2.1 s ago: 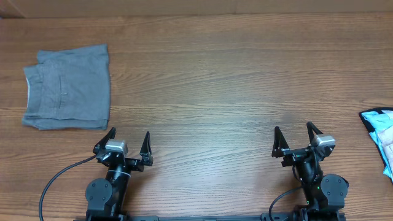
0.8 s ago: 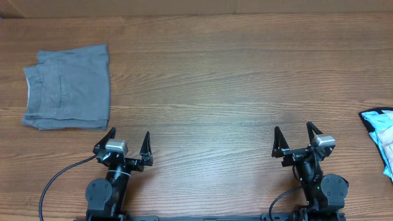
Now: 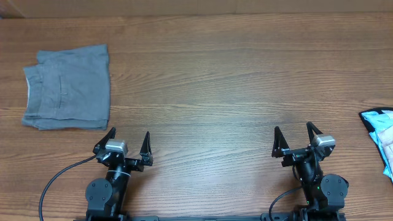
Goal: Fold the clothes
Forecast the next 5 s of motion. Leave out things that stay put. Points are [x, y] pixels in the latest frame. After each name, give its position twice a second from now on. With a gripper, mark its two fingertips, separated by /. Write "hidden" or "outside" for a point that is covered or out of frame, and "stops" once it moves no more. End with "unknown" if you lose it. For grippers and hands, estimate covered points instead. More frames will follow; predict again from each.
beige shorts: [388, 141] [388, 141] [388, 141] [388, 141] [388, 141] [388, 141] [388, 141] [388, 139] [361, 132] [304, 122] [270, 119]
robot's left gripper: [116, 129]/[147, 132] [117, 129]/[148, 132] [114, 126]/[148, 134] [113, 109]/[148, 112] [120, 114]/[152, 114] [120, 113]/[152, 113] stops
robot's right gripper: [276, 128]/[306, 123] [274, 129]/[304, 123] [270, 129]/[301, 114] [271, 95]/[298, 98] [315, 66]/[341, 84] outside outside outside [351, 77]/[351, 77] [226, 80]/[226, 80] [200, 98]/[218, 94]

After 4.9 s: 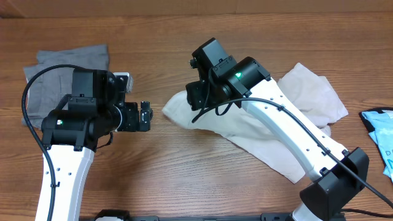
beige shorts: [272, 118] [264, 120] [266, 120] [231, 116] [208, 113] [205, 113] [217, 100] [220, 93] [220, 93] [220, 92] [223, 91]
robot's left gripper: [119, 113]/[151, 113] [135, 106]/[166, 108] [168, 112]/[176, 115] [146, 109]/[147, 109] [112, 103]/[112, 103] [125, 101]/[125, 101] [126, 103]/[126, 103] [131, 102]/[131, 102] [131, 103]/[131, 103] stops
robot's right gripper: [191, 101]/[208, 97] [255, 84]/[273, 87] [269, 77]/[287, 82] [269, 77]/[290, 82] [260, 103]/[278, 110] [263, 105]/[267, 107] [301, 42]/[301, 42] [308, 59]/[331, 77] [270, 125]/[290, 138] [257, 148]/[267, 157] [285, 124]/[285, 124]

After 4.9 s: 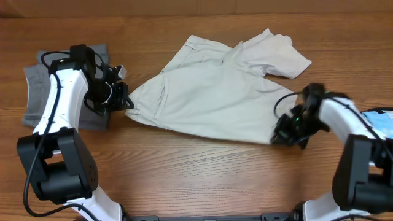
beige shorts: [221, 90] [233, 93] [251, 107] [259, 117] [259, 118] [243, 115] [202, 107] [177, 102] [177, 102] [177, 102] [197, 100]
robot's left gripper: [131, 106]/[132, 106] [149, 113]/[150, 113] [165, 115]/[165, 115] [172, 103]/[185, 105] [181, 96]/[193, 97] [153, 97]/[153, 97] [121, 78]/[131, 76] [150, 88]/[162, 89] [164, 107]/[177, 109] [166, 121]/[183, 124] [162, 124]/[181, 127]
robot's right gripper: [274, 139]/[274, 139] [328, 107]/[328, 107] [348, 86]/[348, 86] [336, 75]/[346, 91] [334, 84]/[346, 100] [328, 83]/[340, 99] [298, 91]/[312, 104] [259, 92]/[272, 101] [259, 83]/[264, 85] [260, 81]/[272, 90] [262, 84]/[262, 84]

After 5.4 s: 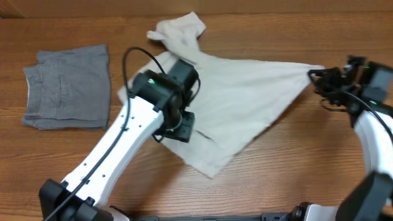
beige shorts: [213, 98] [216, 101] [216, 101] [216, 101] [217, 101] [217, 101] [217, 98] [228, 88] [218, 115] [226, 115] [223, 97]
robot's left gripper: [169, 134]/[187, 137] [200, 158]/[220, 167] [201, 160]/[220, 175] [205, 152]/[206, 152] [233, 160]/[246, 174] [218, 158]/[230, 174] [219, 168]/[219, 169] [183, 102]/[184, 102] [104, 105]/[105, 106] [89, 76]/[91, 77] [137, 10]/[153, 15]
robot's right gripper: [310, 73]/[310, 73] [311, 79]/[311, 79] [311, 79]/[311, 79] [312, 79]/[312, 79] [313, 82]/[313, 82] [312, 83]/[312, 83] [313, 82]/[313, 82] [337, 79]/[337, 79] [388, 60]/[388, 61] outside outside/[339, 11]

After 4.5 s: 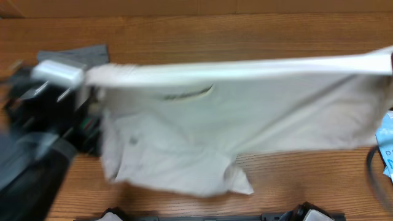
beige shorts: [226, 115] [223, 97] [220, 79] [220, 79] [220, 79] [220, 79] [220, 79] [220, 79] [220, 79] [213, 77] [207, 76]
robot's left gripper: [89, 76]/[91, 77] [137, 10]/[153, 15] [100, 37]/[134, 41] [125, 70]/[149, 73] [139, 82]/[164, 87] [171, 58]/[185, 62] [179, 55]/[189, 58] [176, 57]/[188, 60] [189, 57]/[189, 57] [164, 50]/[164, 50] [139, 60]/[154, 59]
robot's right gripper: outside outside/[339, 11] [309, 32]/[325, 48] [294, 63]/[313, 76] [270, 71]/[293, 79] [265, 76]/[287, 85] [266, 77]/[288, 85] [267, 79]/[289, 88] stops

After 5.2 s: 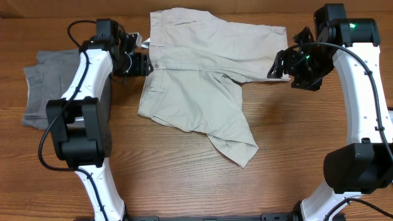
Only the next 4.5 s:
beige shorts: [208, 76] [208, 76] [208, 76] [205, 78] [200, 81] [200, 81] [200, 81] [200, 81] [202, 74] [205, 67]
robot's left gripper: [137, 70]/[152, 69] [129, 85]/[147, 86] [136, 105]/[150, 107] [139, 111]/[140, 111] [122, 113]/[122, 113] [121, 113]/[121, 113] [122, 112]/[122, 112] [122, 112]/[122, 112] [122, 113]/[122, 113] [127, 112]/[127, 112]
robot's right gripper: [268, 77]/[291, 86] [289, 75]/[315, 86] [297, 86]/[322, 98] [300, 86]/[326, 98] [287, 92]/[313, 105] [247, 146]/[265, 159] [232, 143]/[242, 160] [234, 141]/[243, 159] [229, 151]/[231, 154] [252, 102]/[252, 102]

